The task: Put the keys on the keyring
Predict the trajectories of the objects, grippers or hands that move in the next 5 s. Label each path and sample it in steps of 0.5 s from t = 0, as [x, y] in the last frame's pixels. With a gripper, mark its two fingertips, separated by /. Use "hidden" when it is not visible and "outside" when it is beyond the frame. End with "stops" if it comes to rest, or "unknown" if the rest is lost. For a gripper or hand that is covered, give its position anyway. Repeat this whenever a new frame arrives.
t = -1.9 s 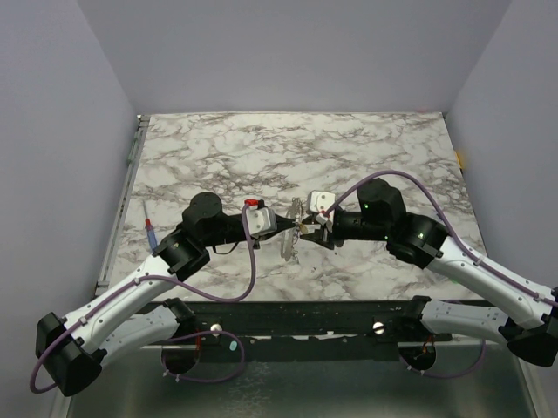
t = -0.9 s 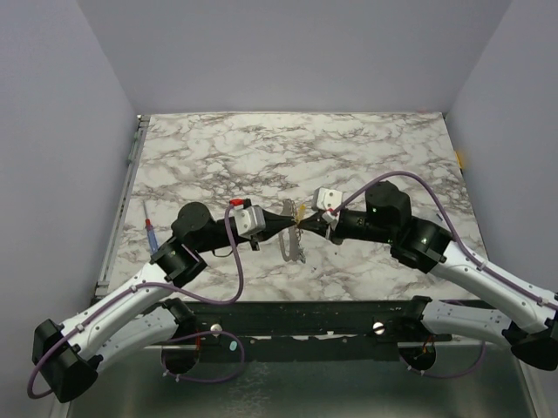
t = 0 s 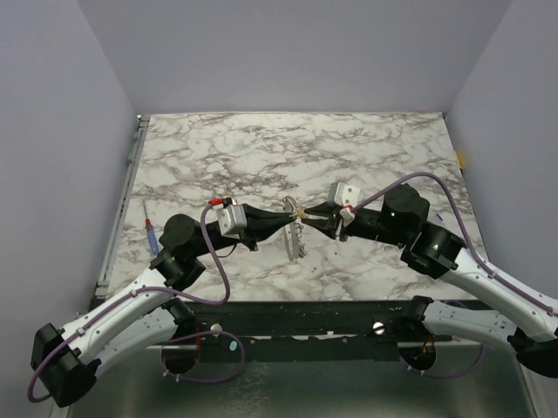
metal keyring holder plate: [292, 229] [292, 232] [290, 228] [288, 228] [292, 229] [300, 231] [309, 239] [323, 252] [317, 248] [310, 246] [308, 246]
yellow-tagged key: [303, 214] [303, 226] [302, 229] [301, 232] [304, 230] [307, 226] hidden hidden [324, 246] [319, 244] [317, 243]
blue-tagged key: [302, 252] [300, 253] [295, 257] [292, 260] [299, 259] [310, 256] [321, 261] [334, 276] [326, 276] [317, 268] [314, 266]
robot's left gripper: [294, 216]/[294, 216] [294, 218]/[294, 218] [294, 219]/[294, 219] [293, 219]/[293, 219] [284, 208]/[291, 229] [293, 207]/[297, 219] [300, 209]/[302, 219] [290, 227]/[293, 240] [287, 232]/[290, 243] [304, 232]/[305, 241] [310, 230]/[311, 238]
robot's right gripper: [301, 219]/[304, 211] [298, 223]/[301, 210] [294, 224]/[295, 215] [294, 219]/[294, 219] [296, 222]/[296, 222] [303, 216]/[303, 216] [311, 221]/[311, 221] [328, 246]/[328, 246] [322, 237]/[322, 237] [314, 236]/[314, 236] [313, 236]/[313, 236]

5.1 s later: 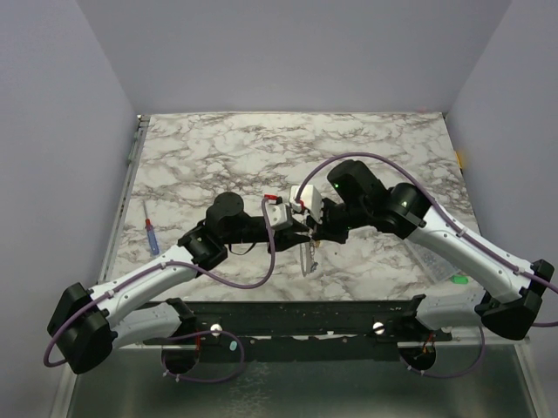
blue-tagged key: [314, 266] [315, 266] [309, 268] [311, 266] [314, 264] [317, 262] [319, 260] [319, 259] [310, 261] [301, 262] [313, 265]
robot's left gripper: [310, 230]/[311, 238] [312, 235]/[312, 235] [311, 233]/[311, 233] [309, 234]/[309, 234] [309, 234]/[309, 234] [309, 233]/[309, 233] [310, 230]/[310, 230] [308, 228]/[308, 228] stops
robot's right gripper: [313, 236]/[313, 236] [313, 235]/[313, 235] [313, 230]/[316, 215] [313, 237]/[315, 224] [313, 237]/[314, 231] [313, 233]/[313, 233] [316, 232]/[316, 232] [310, 231]/[310, 231] [311, 235]/[313, 226] stops

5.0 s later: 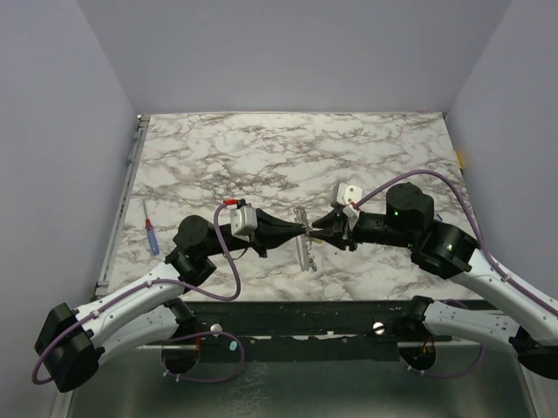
metal keyring holder plate: [303, 239] [297, 238] [297, 239] [299, 242] [299, 244] [301, 266] [304, 294] [304, 294] [305, 294] [307, 293] [308, 256]
yellow-tagged key: [316, 240] [310, 239] [313, 240] [308, 241] [309, 242] [311, 270] [311, 310] [311, 310] [311, 310] [310, 309] [302, 276]
blue-tagged key: [313, 265] [311, 265] [305, 265] [312, 265] [306, 269] [305, 278] [312, 290] [312, 290] [312, 289] [312, 286] [298, 268]
robot's left gripper: [306, 228]/[306, 228] [305, 229]/[305, 229] [304, 229]/[304, 229] [303, 228]/[303, 228] [300, 224]/[303, 234] [295, 224]/[298, 238] [292, 219]/[294, 231] [286, 254]/[289, 267] [299, 273]/[298, 289] [308, 271]/[308, 280] [304, 231]/[307, 237]
robot's right gripper: [310, 233]/[311, 225] [306, 232]/[306, 228] [305, 231]/[305, 230] [305, 232]/[305, 232] [306, 234]/[306, 234] [305, 234]/[305, 234] [305, 232]/[305, 232] [314, 237]/[330, 230] [321, 230]/[346, 224] [331, 222]/[357, 217] [337, 214]/[364, 210]

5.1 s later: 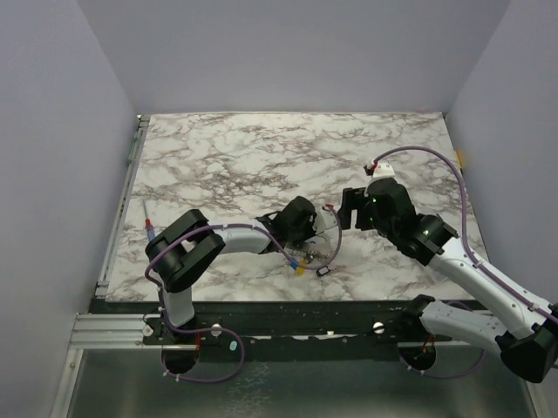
robot's left gripper: [304, 226]/[306, 232] [286, 216]/[300, 233] [258, 225]/[285, 230] [275, 234]/[294, 235] [287, 257]/[304, 262] [297, 265]/[309, 270] [300, 263]/[304, 265] [301, 259]/[301, 259] [297, 260]/[297, 260] stops
robot's right gripper: [339, 212]/[365, 209] [339, 212]/[365, 210] [333, 213]/[359, 213] [339, 205]/[365, 204] [351, 195]/[379, 194] stops

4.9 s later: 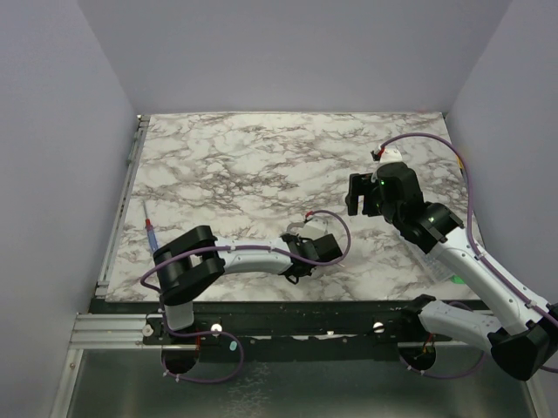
metal keyring holder plate: [305, 239] [305, 239] hidden hidden [292, 239] [292, 242] [298, 241] [302, 240] [306, 241] [310, 243] [315, 247]
yellow-tagged key: hidden hidden hidden hidden [287, 217] [290, 220] [297, 227] [302, 232] stops
robot's left gripper: [296, 263]/[298, 264] [299, 259]/[299, 259] [295, 241]/[295, 241] [290, 220]/[290, 220] [282, 225]/[282, 225] [288, 228]/[288, 228] [296, 237]/[296, 237] [298, 240]/[298, 240] [297, 237]/[297, 237] [287, 232]/[291, 239] [284, 216]/[301, 240]
robot's right gripper: [348, 198]/[375, 194] [348, 197]/[376, 194] [347, 193]/[374, 189] [327, 206]/[343, 193] [315, 223]/[320, 210] [313, 233]/[314, 218] [312, 236]/[312, 224] [310, 236]/[308, 226] [307, 234]/[307, 232] [308, 231]/[308, 231] [311, 235]/[311, 235]

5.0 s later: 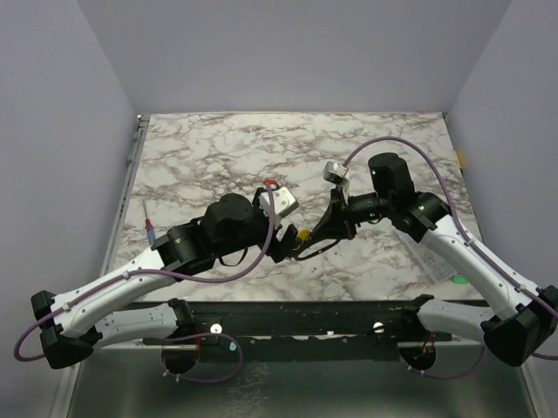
metal keyring holder plate: [316, 247] [318, 246] [320, 246] [305, 245] [302, 237] [301, 231] [304, 227] [307, 201] [306, 208] [299, 222] [287, 229]
yellow-tagged key: [303, 235] [310, 228] [315, 223] [308, 236] [304, 227] [304, 218] [303, 215] [308, 195] [310, 201] [302, 211] [287, 213]
blue-tagged key: hidden hidden hidden [297, 244] hidden [298, 229] [294, 228] [297, 208] [302, 188] [295, 219] [283, 233]
robot's left gripper: [285, 217]/[302, 240] [307, 228]/[312, 236] [312, 232]/[312, 232] [307, 230]/[307, 230] [300, 219]/[300, 219] [300, 213]/[300, 213] [299, 213]/[299, 213] [276, 220]/[297, 236] [272, 218]/[287, 231] [258, 208]/[279, 223] [217, 209]/[246, 219]
robot's right gripper: [311, 235]/[311, 235] [313, 236]/[313, 236] [316, 234]/[316, 234] [320, 241]/[321, 236] [318, 235]/[322, 223] [307, 221]/[313, 217] [301, 217]/[301, 217] [306, 195]/[306, 195] [309, 201]/[309, 201] [304, 213]/[304, 213] [281, 210]/[281, 210]

